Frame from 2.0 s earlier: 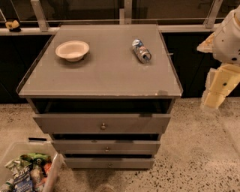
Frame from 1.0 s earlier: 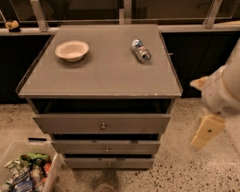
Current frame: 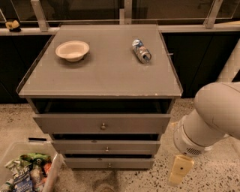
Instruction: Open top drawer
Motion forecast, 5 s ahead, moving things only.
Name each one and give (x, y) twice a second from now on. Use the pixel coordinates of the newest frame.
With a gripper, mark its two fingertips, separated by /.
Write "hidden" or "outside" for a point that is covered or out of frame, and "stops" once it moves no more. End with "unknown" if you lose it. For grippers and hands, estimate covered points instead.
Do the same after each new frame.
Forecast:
robot gripper with yellow fingers: (171, 124)/(172, 184) (159, 127)/(166, 186) (144, 129)/(153, 190) (142, 125)/(151, 185) (141, 118)/(149, 173) (137, 103)/(142, 150) (136, 101)/(141, 141) (133, 102)/(138, 145) (134, 107)/(140, 150) (133, 107)/(139, 148) (133, 107)/(139, 148)

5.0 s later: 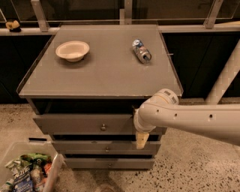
gray top drawer: (102, 117) (102, 117) (102, 119) (102, 120) (101, 120) (101, 121) (101, 121) (101, 122) stops
robot gripper with yellow fingers: (133, 107)/(139, 148) (133, 110)/(137, 139) (133, 114)/(136, 135) (133, 116)/(136, 135) (133, 118)/(136, 136) (133, 119)/(135, 137) (133, 120)/(136, 138) (133, 121)/(136, 140) (133, 122)/(136, 141) stops

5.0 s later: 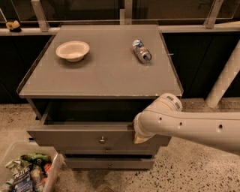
robot gripper with yellow fingers: (134, 123)/(136, 143) (134, 124)/(136, 143) (134, 125)/(136, 144) (134, 126)/(136, 145) (134, 127)/(136, 147) (134, 128)/(136, 147) (134, 128)/(136, 148) (134, 129)/(136, 149) (134, 130)/(136, 150) stops

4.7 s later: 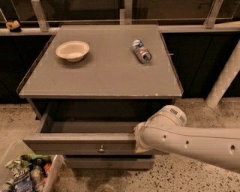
gray top drawer: (99, 127) (99, 128) (98, 129) (98, 129) (98, 130) (98, 130) (98, 131) (97, 132) (97, 133) stops
robot gripper with yellow fingers: (134, 131)/(136, 152) (134, 131)/(136, 152) (134, 133)/(136, 154) (134, 134)/(137, 155) (134, 135)/(137, 157) (134, 137)/(138, 159) (135, 139)/(138, 161) (135, 141)/(138, 163) (136, 143)/(139, 165) (136, 144)/(139, 166) (136, 145)/(139, 167)

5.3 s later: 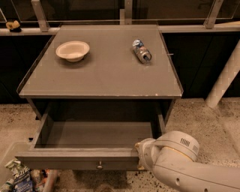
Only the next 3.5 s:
robot gripper with yellow fingers: (136, 146)/(139, 168) (136, 147)/(139, 169) (136, 148)/(139, 170) (136, 149)/(140, 171) (136, 151)/(140, 173) (136, 153)/(140, 174) stops

